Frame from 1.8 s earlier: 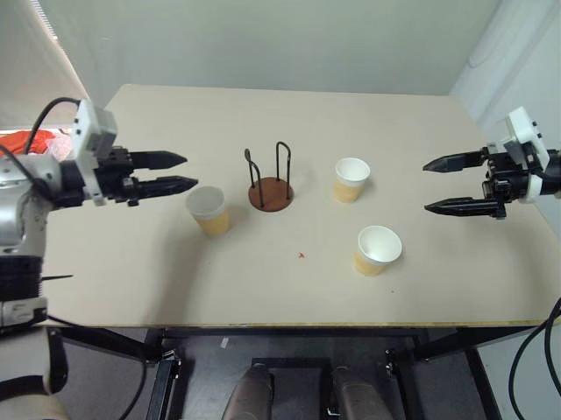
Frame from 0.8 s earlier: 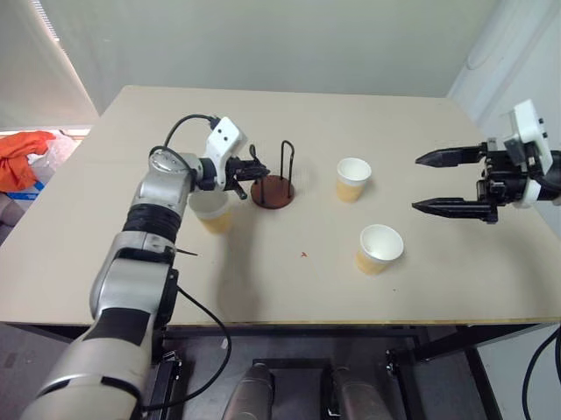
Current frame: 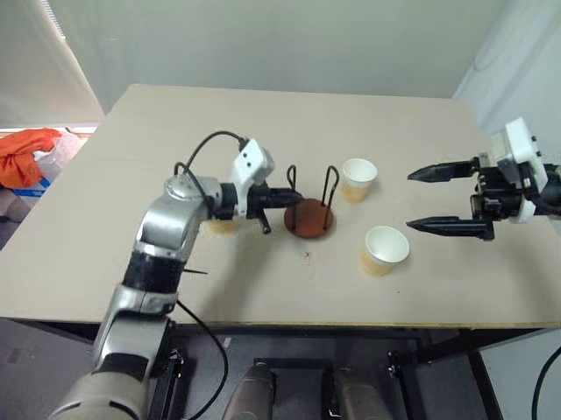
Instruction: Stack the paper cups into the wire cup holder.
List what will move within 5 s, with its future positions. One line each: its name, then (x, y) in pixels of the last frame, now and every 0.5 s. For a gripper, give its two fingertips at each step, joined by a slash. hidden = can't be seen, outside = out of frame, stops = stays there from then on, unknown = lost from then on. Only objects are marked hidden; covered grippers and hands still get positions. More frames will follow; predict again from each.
wire cup holder with wooden base: (311, 207) (311, 236) (305, 243) (303, 245) (303, 245) (300, 245) (295, 245) stops
paper cup: (384, 251) (381, 249) (381, 250) (381, 253) (379, 251) (370, 215) (343, 175) (309, 206) (296, 233) stops
paper cup: (358, 180) (354, 182) (354, 182) (354, 182) (354, 182) (349, 182) (343, 180) (344, 180) (340, 181) (341, 181) (345, 182)
paper cup: (219, 209) (217, 209) (216, 211) (214, 211) (210, 212) (206, 213) (200, 214) (198, 215) stops
left gripper: (302, 195)/(303, 199) (301, 225)/(305, 232) (287, 229)/(297, 249) (258, 211)/(269, 251) (254, 189)/(263, 236) (252, 187)/(262, 233) (243, 186)/(254, 231) (238, 191)/(250, 237) (235, 182)/(249, 226) (229, 150)/(252, 190) (221, 154)/(245, 193)
right gripper: (408, 178)/(406, 223) (393, 201)/(395, 246) (390, 207)/(393, 250) (390, 219)/(396, 263) (379, 246)/(383, 278) (375, 220)/(369, 234) (353, 185)/(346, 197) (316, 200)/(323, 219) (312, 186)/(329, 221) (350, 149)/(347, 179) (345, 152)/(344, 182)

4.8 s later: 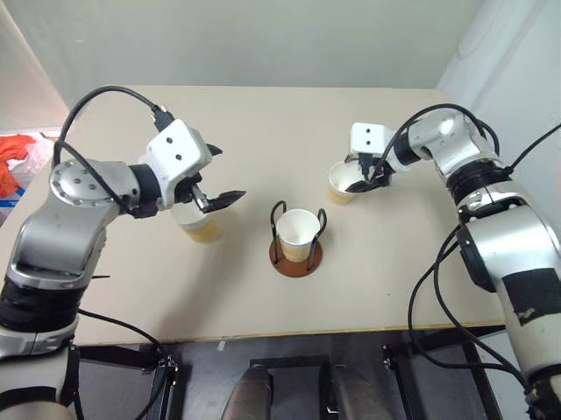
paper cup: (345, 183) (345, 180) (346, 179) (347, 178) (328, 187) (308, 196) (296, 207) (286, 229) stops
paper cup: (195, 218) (195, 218) (195, 218) (195, 218) (191, 219) (187, 219) (186, 220) (186, 220) (186, 220) (188, 220) (204, 202)
left gripper: (223, 152)/(246, 192) (220, 155)/(244, 195) (221, 154)/(246, 194) (214, 155)/(237, 197) (192, 164)/(211, 210) (170, 174)/(184, 223) (167, 182)/(178, 233) (170, 184)/(179, 236) (172, 202)/(174, 246) (191, 218)/(191, 244) (207, 204)/(210, 212)
right gripper: (345, 161)/(345, 190) (345, 148)/(343, 178) (343, 168)/(343, 192) (344, 179)/(341, 186) (332, 190)/(330, 199) (320, 202)/(318, 211) (309, 209)/(314, 221) (297, 197)/(315, 228) (291, 156)/(290, 197) (297, 153)/(291, 195) (333, 157)/(325, 199)

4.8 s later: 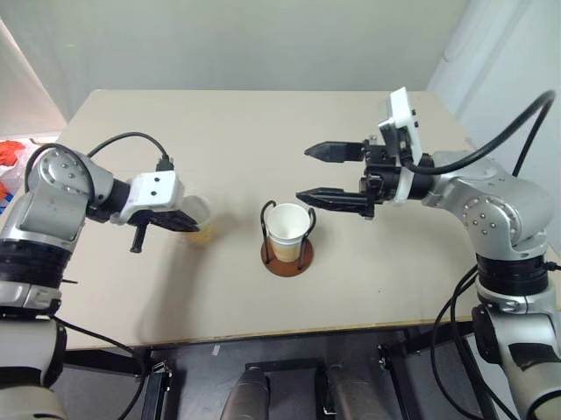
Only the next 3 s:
wire cup holder with wooden base: (287, 242) (294, 242) (297, 241) (300, 242) (300, 243) (296, 244) (293, 245)
paper cup: (286, 235) (295, 235) (298, 235) (301, 236) (300, 237) (296, 237) (293, 237)
paper cup: (286, 229) (295, 229) (299, 229) (302, 230) (301, 230) (297, 231) (294, 231)
paper cup: (192, 220) (223, 175) (281, 164) (308, 181) (303, 202) (297, 221) (294, 225)
left gripper: (197, 223)/(200, 230) (220, 176)/(224, 184) (274, 163)/(277, 175) (301, 184)/(302, 194) (295, 186)/(289, 205) (287, 173)/(271, 208) (199, 202)/(201, 231)
right gripper: (304, 152)/(295, 195) (376, 165)/(369, 206) (424, 173)/(412, 212) (443, 176)/(425, 213) (440, 176)/(421, 213) (426, 176)/(411, 213) (413, 180)/(403, 214)

